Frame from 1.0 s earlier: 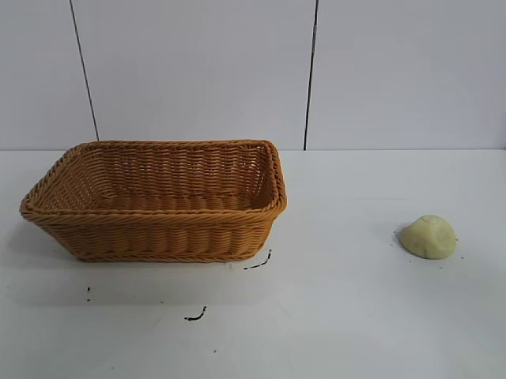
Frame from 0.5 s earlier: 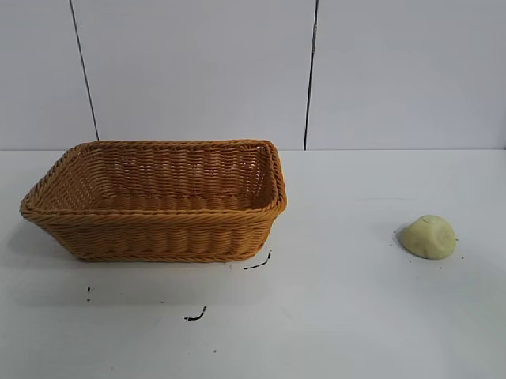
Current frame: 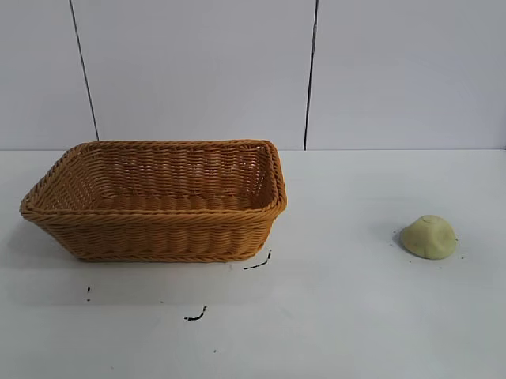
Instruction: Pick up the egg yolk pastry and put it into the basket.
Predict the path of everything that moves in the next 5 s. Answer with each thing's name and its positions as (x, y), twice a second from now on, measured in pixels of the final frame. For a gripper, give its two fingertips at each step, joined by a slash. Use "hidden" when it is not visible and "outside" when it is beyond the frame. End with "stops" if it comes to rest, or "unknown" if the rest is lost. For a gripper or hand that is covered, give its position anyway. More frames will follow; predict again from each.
pale yellow egg yolk pastry: (429, 237) (429, 237) (429, 237) (429, 237) (429, 237) (429, 236) (433, 219) (447, 128) (451, 66) (348, 66) (200, 104)
black robot gripper: outside outside (464, 127)/(504, 129) (429, 177)/(487, 179) (400, 224)/(472, 226) (402, 247)/(465, 246) (426, 229)/(455, 216) (439, 139)/(470, 122) (441, 78)/(475, 60) (340, 78)/(372, 59) (194, 118)/(221, 101)

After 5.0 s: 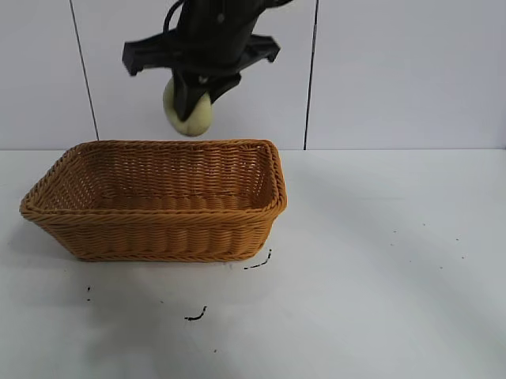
pale yellow egg yolk pastry: (188, 107) (186, 153) (183, 198) stops
black robot gripper: (183, 121)/(209, 104) (168, 137)/(210, 123) (153, 153)/(211, 142) (204, 103)/(263, 97) (346, 92)/(404, 91) (416, 112)/(480, 112) (439, 87)/(504, 87) outside outside outside outside

